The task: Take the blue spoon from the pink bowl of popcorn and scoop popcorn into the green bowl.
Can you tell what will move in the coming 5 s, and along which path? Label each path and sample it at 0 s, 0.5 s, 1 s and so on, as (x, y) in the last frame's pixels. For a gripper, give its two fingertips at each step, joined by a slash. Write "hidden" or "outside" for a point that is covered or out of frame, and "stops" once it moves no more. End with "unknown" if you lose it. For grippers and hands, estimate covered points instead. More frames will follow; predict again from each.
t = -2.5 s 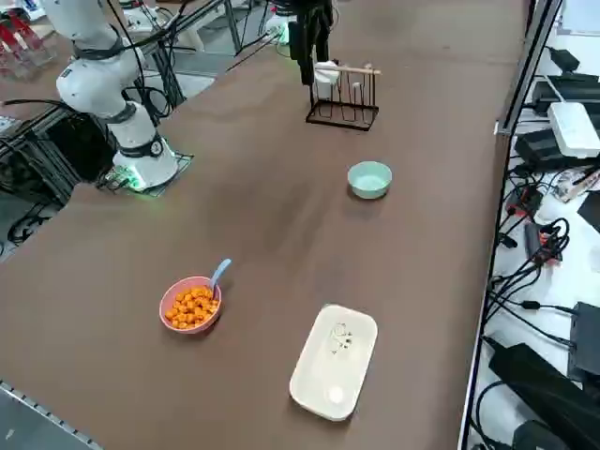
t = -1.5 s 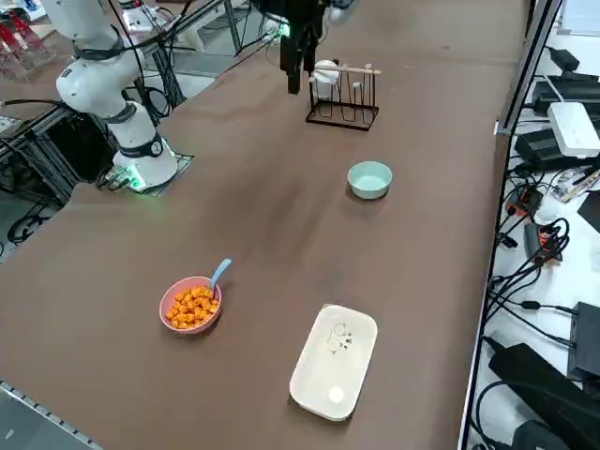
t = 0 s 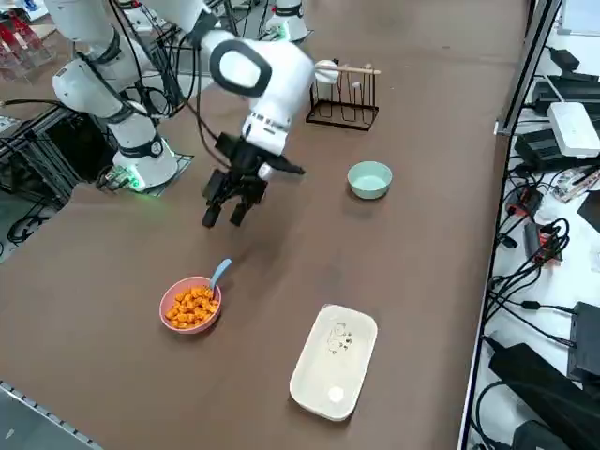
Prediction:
gripper: (206, 226)/(234, 225) (206, 250)/(232, 254) (212, 256)/(237, 260) (216, 260)/(239, 266) (215, 266)/(236, 273) (211, 266)/(230, 273) (214, 268)/(227, 273) (216, 270)/(226, 273) (217, 271)/(224, 274) (217, 270)/(220, 271) (219, 265)/(222, 266)

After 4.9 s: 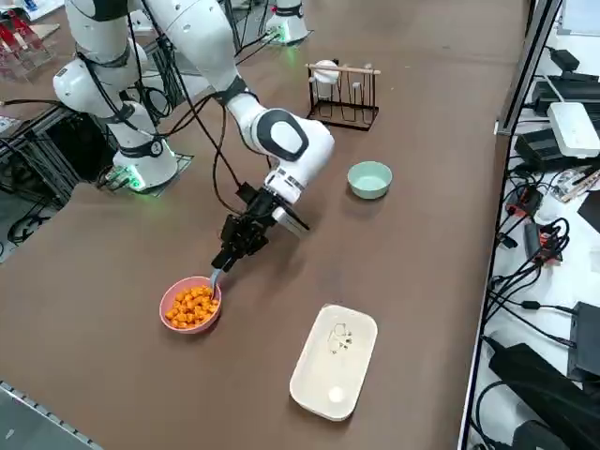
blue spoon: (212, 284) (212, 280) (212, 275) (232, 256) (252, 237) (272, 218) (293, 197) (314, 175) (333, 159) (345, 152) (354, 150)
orange popcorn pieces: (206, 293) (206, 291) (206, 285) (227, 267) (248, 248) (268, 230) (289, 208) (310, 186) (329, 171) (342, 165) (351, 162)
gripper: (218, 267)/(221, 268) (220, 261)/(222, 263) (223, 251)/(226, 253) (226, 241)/(228, 243) (243, 226)/(245, 229) (285, 189)/(287, 193) (318, 163)/(319, 166) (330, 143)/(331, 146) (340, 132)/(341, 135) (357, 127)/(357, 129) (369, 122)/(369, 124)

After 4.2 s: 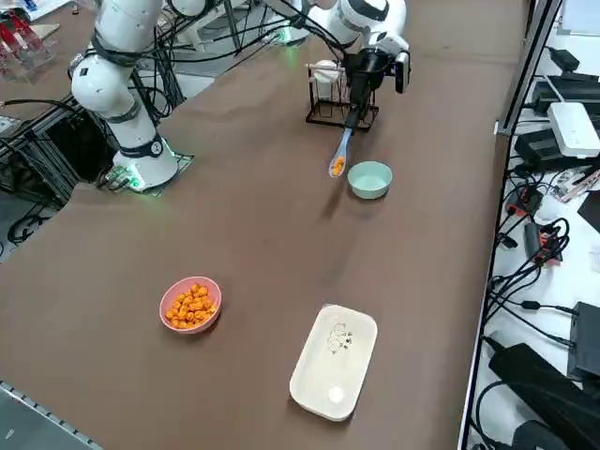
blue spoon: (341, 154) (350, 151) (358, 148) (365, 145) (365, 140) (365, 136) (356, 132) (325, 140) (300, 171) (274, 201) (242, 235)
orange popcorn pieces: (337, 166) (347, 163) (356, 160) (364, 160) (367, 169) (371, 177) (374, 183) stops
gripper: (348, 129)/(349, 131) (363, 125)/(364, 127) (369, 121)/(370, 123) (370, 125)/(370, 126) (371, 124)/(372, 125) (372, 119)/(374, 119) (358, 111)/(360, 111) (329, 114)/(331, 114) (296, 133)/(298, 134) (281, 173)/(283, 174) (248, 214)/(250, 215)

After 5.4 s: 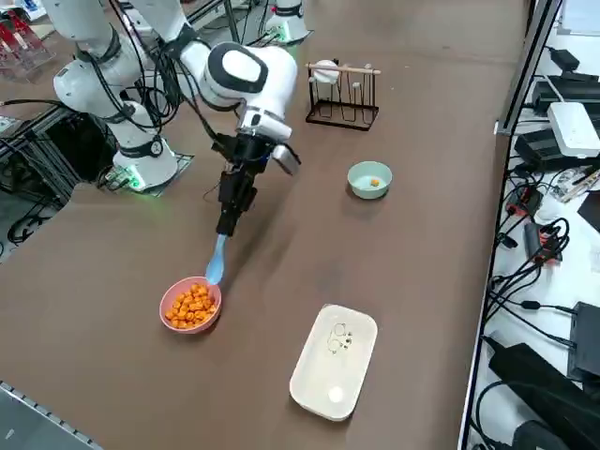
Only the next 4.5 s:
blue spoon: (217, 262) (212, 269) (207, 277) (202, 284) (202, 290) (202, 296) stops
gripper: (223, 234)/(225, 234) (204, 259)/(206, 259) (194, 268)/(205, 266) (192, 262)/(212, 259) (195, 259)/(218, 253) (208, 246)/(235, 238) (216, 221)/(246, 212) (250, 163)/(280, 150) (274, 101)/(302, 81) (276, 62)/(295, 40)

